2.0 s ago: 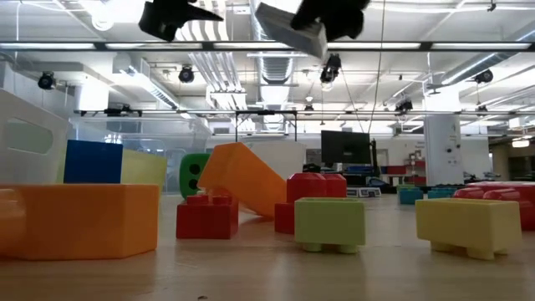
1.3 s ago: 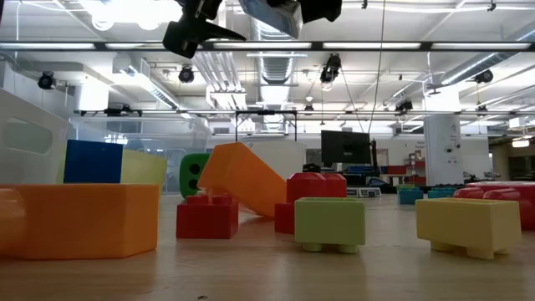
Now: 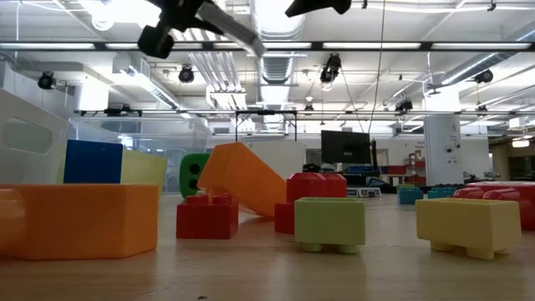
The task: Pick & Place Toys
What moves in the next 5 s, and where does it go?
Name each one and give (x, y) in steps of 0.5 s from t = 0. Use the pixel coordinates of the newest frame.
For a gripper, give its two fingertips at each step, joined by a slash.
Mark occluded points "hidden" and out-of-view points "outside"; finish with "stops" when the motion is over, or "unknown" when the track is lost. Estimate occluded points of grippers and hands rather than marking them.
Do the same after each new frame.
flat gray block: (232, 29) (176, 71) (162, 100) (159, 132) hidden hidden hidden hidden hidden hidden hidden
robot's left gripper: (223, 30)/(226, 24) (175, 76)/(179, 73) (163, 96)/(167, 94) (164, 130)/(168, 129) (151, 147)/(156, 147) (146, 159)/(151, 158) (140, 167)/(145, 166) (134, 168)/(152, 166) (130, 169)/(156, 166) (121, 168)/(147, 167) (119, 164)/(143, 165)
robot's right gripper: outside/(288, 14) outside/(303, 18) outside/(305, 23) (296, 2)/(307, 27) (301, 2)/(311, 28) stops

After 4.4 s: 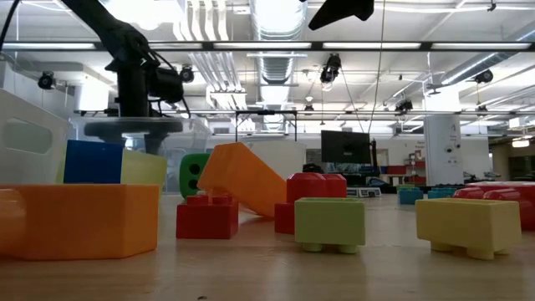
long teal brick: (446, 196) (446, 196) (446, 196) (446, 196) (446, 196) (446, 196) (446, 196) (446, 196) (446, 196) (446, 196) (424, 169)
robot's left gripper: (123, 168)/(149, 167) (119, 168)/(144, 167) (128, 152)/(152, 152) (124, 149)/(147, 150) (131, 103)/(151, 99) (133, 60)/(150, 39) (145, 25)/outside (144, 19)/outside stops
robot's right gripper: (301, 2)/(311, 28) (301, 2)/(311, 28) (301, 2)/(311, 28) (301, 2)/(311, 28) (303, 7)/(314, 32) (399, 48)/(409, 70) (424, 145)/(438, 146) (450, 186)/(437, 179) (453, 200)/(435, 194) (460, 209)/(441, 202) (447, 205)/(439, 203)

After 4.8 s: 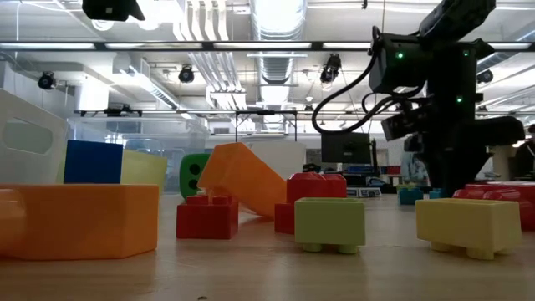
long teal brick: (446, 196) (390, 128) (334, 60) (288, 6) hidden hidden hidden hidden hidden hidden hidden
robot's left gripper: (143, 20)/outside (142, 20)/outside outside (240, 24)/outside (239, 22)/outside outside outside outside outside outside outside
robot's right gripper: (451, 207)/(442, 204) (420, 177)/(416, 178) (330, 59)/(332, 68) outside/(273, 10) outside/(252, 0) outside outside outside/(271, 6) outside/(286, 11) outside/(290, 16) outside/(294, 22)

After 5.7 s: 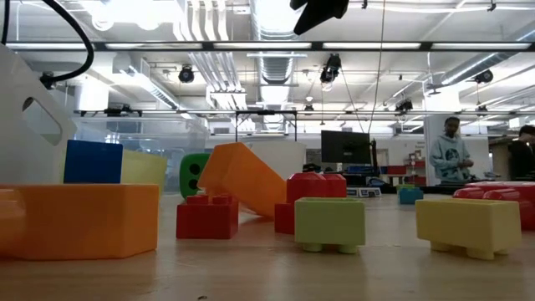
small teal brick: (410, 196) (410, 196) (410, 196) (410, 196) (410, 196) (410, 196) (410, 196) (410, 196) (410, 196) (403, 196) (393, 188)
white plastic bin: (17, 138) (16, 135) (12, 140) (9, 144) (5, 150) (3, 157) stops
robot's left gripper: outside outside outside outside outside outside (47, 63)/(76, 27) (106, 55)/(127, 19) (112, 56)/(133, 21) (117, 53)/(138, 18) (116, 54)/(137, 19)
robot's right gripper: (293, 9)/(297, 33) (292, 16)/(296, 38) (292, 17)/(296, 38) (292, 18)/(296, 39) (292, 20)/(296, 40) (299, 40)/(310, 57) (381, 120)/(389, 125) (410, 180)/(403, 176) (424, 205)/(412, 199) (410, 204)/(407, 202) (397, 196)/(395, 195)

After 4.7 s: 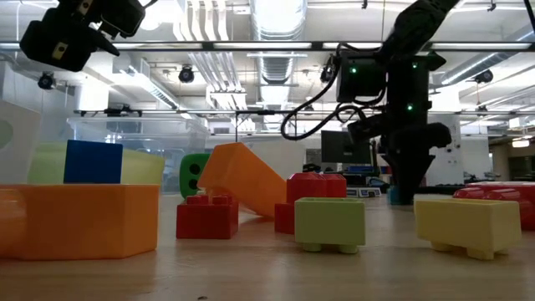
small teal brick: (400, 196) (385, 180) (357, 155) (344, 142) (306, 94) (300, 85) (294, 74) (288, 56) (281, 35) (279, 30) (277, 30)
robot's left gripper: (117, 53)/(138, 18) (116, 54)/(137, 19) (116, 54)/(137, 19) (116, 54)/(137, 19) (116, 54)/(137, 19) (116, 54)/(137, 19) (116, 54)/(137, 19) (134, 64)/(155, 33) (212, 41)/(226, 12) (253, 35)/(265, 6) (271, 48)/(285, 20)
robot's right gripper: (405, 202)/(402, 200) (388, 186)/(386, 186) (356, 157)/(355, 159) (351, 152)/(351, 155) (307, 97)/(307, 103) (301, 86)/(301, 93) (294, 79)/(294, 86) (292, 52)/(292, 61) (277, 31)/(279, 43) (270, 30)/(273, 41) (271, 30)/(274, 41)

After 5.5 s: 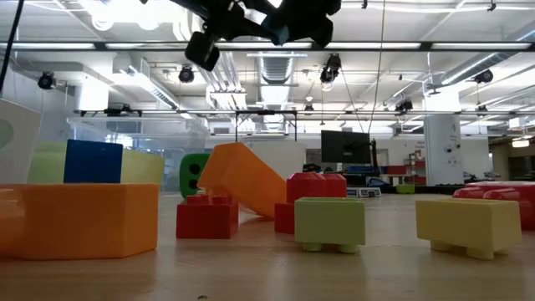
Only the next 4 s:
robot's left gripper: (278, 31)/(283, 21) (206, 36)/(212, 26) outside outside outside outside outside outside outside
robot's right gripper: (270, 26)/(273, 41) (271, 11)/(279, 47) (282, 25)/(289, 58) (282, 25)/(289, 58) (282, 25)/(289, 58) (282, 25)/(289, 58) (283, 25)/(289, 58) (299, 51)/(295, 75) (298, 134)/(288, 138)

